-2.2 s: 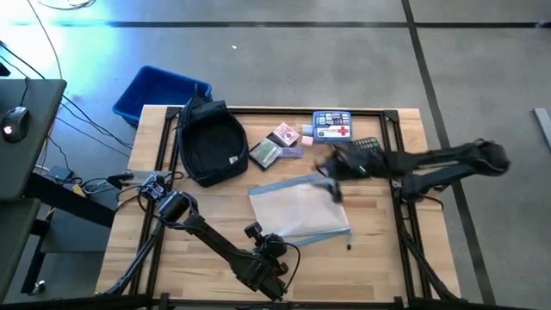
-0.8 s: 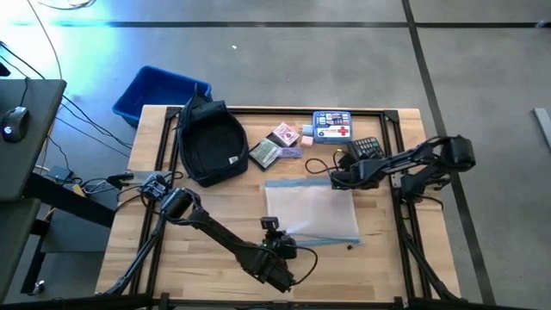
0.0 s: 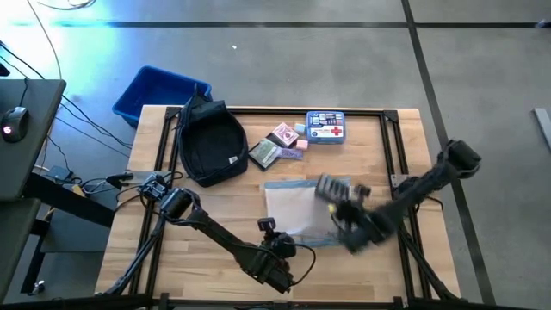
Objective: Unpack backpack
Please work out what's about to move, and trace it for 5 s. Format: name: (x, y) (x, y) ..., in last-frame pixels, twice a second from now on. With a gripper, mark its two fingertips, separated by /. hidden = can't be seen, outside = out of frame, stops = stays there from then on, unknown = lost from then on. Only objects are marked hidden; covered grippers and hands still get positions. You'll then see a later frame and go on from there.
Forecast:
black calculator: (332, 189) (319, 260) (317, 242) (307, 224) (307, 224) (307, 224) (306, 223) (307, 223) (304, 220) (299, 215) (298, 214)
robot's left gripper: (286, 232)/(286, 232) (290, 232)/(290, 232) (295, 238)/(295, 238) (299, 243)/(299, 243) stops
robot's right gripper: (339, 204)/(339, 204) (336, 273)/(336, 273) (330, 253)/(330, 253) (313, 240)/(313, 237) (316, 255)/(314, 246) (328, 255)/(328, 247) (305, 236)/(305, 235) (309, 245)/(309, 244) (311, 253)/(311, 252) (304, 226)/(304, 226) (318, 244)/(318, 244)

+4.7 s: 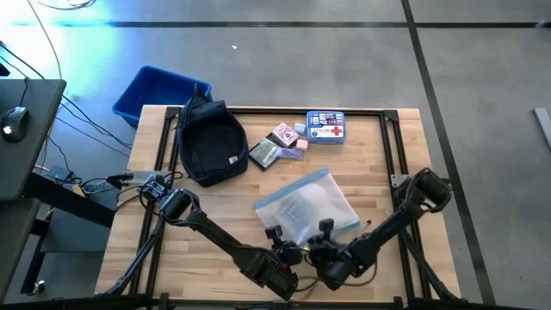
translucent zip pouch with blue trim: (307, 213) (310, 214) (312, 215) (312, 215) (315, 217) (315, 218) (315, 219) (315, 220) (306, 216) (297, 212) (290, 207)
black calculator: (297, 214) (299, 214) (300, 216) (301, 217) (304, 220) (304, 220) (304, 220) (305, 220) (298, 215) (291, 210) (284, 207)
blue first aid kit: (325, 127) (325, 127) (325, 127) (325, 127) (326, 127) (337, 128) stops
small pink block: (301, 145) (301, 145) (301, 145) (301, 144) (301, 143) (302, 146) (315, 192) (327, 239) (314, 217) (301, 196) (294, 183)
robot's right gripper: (307, 240)/(307, 240) (326, 217)/(326, 217) (309, 167)/(310, 162) (301, 150)/(304, 136) (302, 148)/(303, 135) (305, 154)/(305, 146) (319, 166)/(318, 158) (337, 252)/(332, 243) (311, 243)/(311, 233) (305, 223)/(310, 203) (319, 211)/(323, 191)

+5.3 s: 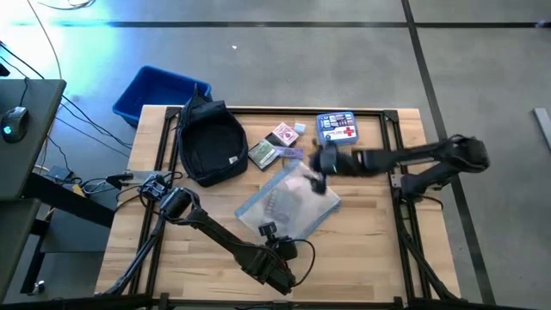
small pink block: (294, 183) (292, 183) (298, 185) (303, 186) (305, 186) (303, 185) (299, 184) (301, 184) (305, 185) stops
purple packet: (290, 152) (290, 152) (296, 162) (304, 180) (316, 223) (309, 222) (297, 211) (291, 201) (293, 197) (295, 194) (296, 193)
robot's left gripper: (287, 242)/(287, 242) (287, 242)/(287, 242) (287, 241)/(287, 241) (288, 240)/(288, 240) (292, 234)/(292, 234) (297, 238)/(297, 238) (293, 237)/(293, 237) (285, 239)/(285, 239) (272, 236)/(272, 236) (267, 225)/(267, 225) (270, 227)/(270, 227)
robot's right gripper: (303, 176)/(308, 158) (297, 163)/(303, 149) (296, 158)/(299, 153) (319, 176)/(319, 176) (331, 238)/(331, 238) (309, 205)/(310, 204) (303, 225)/(304, 212) (311, 229)/(311, 214) (295, 154)/(300, 143) (285, 141)/(290, 129) (280, 137)/(286, 125)

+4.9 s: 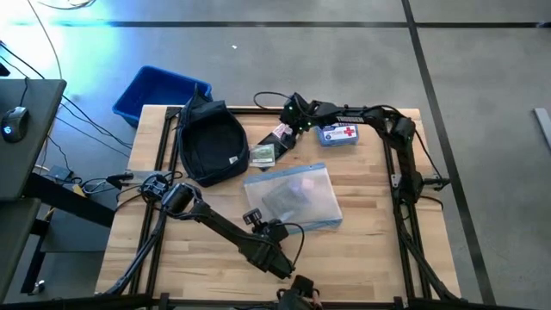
pink patterned card box: (285, 134) (282, 133) (281, 132) (284, 136) (299, 160) (314, 184) (309, 192) (299, 197) (292, 198) (289, 194) (287, 189)
green and white sachet: (262, 155) (261, 155) (260, 155) (262, 154) (269, 156) (275, 157) stops
black smartphone: (273, 149) (272, 149) (272, 149) (274, 149) (281, 151) (288, 152) stops
robot's left gripper: (268, 226)/(268, 226) (274, 231)/(274, 231) (275, 231)/(275, 231) (275, 231)/(275, 231) (276, 230)/(276, 230) (274, 229)/(274, 229) (280, 220)/(280, 220) (284, 226)/(284, 226) (284, 228)/(284, 228) (283, 228)/(283, 228) (269, 220)/(269, 220)
robot's right gripper: (281, 138)/(287, 126) (278, 141)/(285, 129) (279, 140)/(288, 128) (281, 145)/(288, 133) (291, 145)/(297, 133) (317, 180)/(321, 165) (324, 256)/(321, 239) (288, 228)/(289, 211) (281, 210)/(288, 190) (311, 241)/(308, 217) (308, 154)/(316, 137)

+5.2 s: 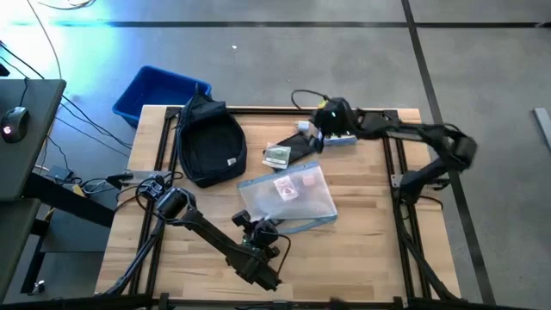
small light blue block: (303, 126) (303, 126) (303, 128) (301, 157) (306, 228) (286, 215) hidden hidden (278, 201) stops
green and white sachet: (276, 156) (276, 154) (276, 154) (276, 154) (276, 154) (276, 154) (276, 154) (275, 153) (273, 151) (277, 155) (296, 185)
robot's left gripper: (264, 218)/(264, 218) (266, 210)/(266, 210) (266, 210)/(266, 210) (266, 215)/(266, 215) (278, 226)/(278, 226) (285, 227)/(285, 227) (283, 227)/(283, 227) (264, 228)/(264, 228) (262, 231)/(262, 231) (262, 231)/(262, 231) (266, 227)/(266, 227)
robot's right gripper: (301, 138)/(308, 122) (299, 131)/(304, 118) (305, 130)/(307, 124) (301, 163)/(301, 155) (317, 246)/(314, 237) (284, 218)/(284, 207) (300, 240)/(295, 219) (298, 197)/(298, 178) (275, 164)/(281, 150) (280, 162)/(283, 155) (307, 183)/(307, 183)

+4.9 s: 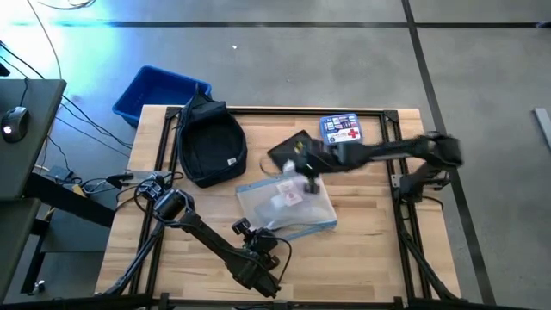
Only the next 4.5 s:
black calculator: (276, 205) (282, 204) (283, 205) (283, 206) (281, 203) (279, 198) stops
small pink block: hidden (313, 180) (311, 179) (308, 179) (310, 180) (314, 180) (318, 182) (319, 186) (320, 190) (320, 191)
small light blue block: (278, 201) (283, 201) (284, 202) (284, 203) (283, 200) (282, 194) stops
green and white sachet: (291, 170) (314, 247) (298, 232) (286, 221) (280, 213) (276, 206) (272, 200) stops
robot's left gripper: (264, 229)/(264, 229) (279, 225)/(279, 225) (291, 230)/(291, 230) (291, 234)/(291, 234) (281, 227)/(281, 227) (262, 209)/(262, 209) (252, 209)/(257, 215) (285, 228)/(290, 237) (304, 231)/(307, 240) (309, 226)/(312, 234)
robot's right gripper: (300, 169)/(300, 169) (322, 244)/(322, 244) (299, 218)/(299, 218) (291, 219)/(290, 213) (310, 245)/(303, 231) (330, 241)/(324, 229) (332, 222)/(327, 213) (323, 216)/(321, 212) (315, 221)/(315, 221) (315, 221)/(315, 221)

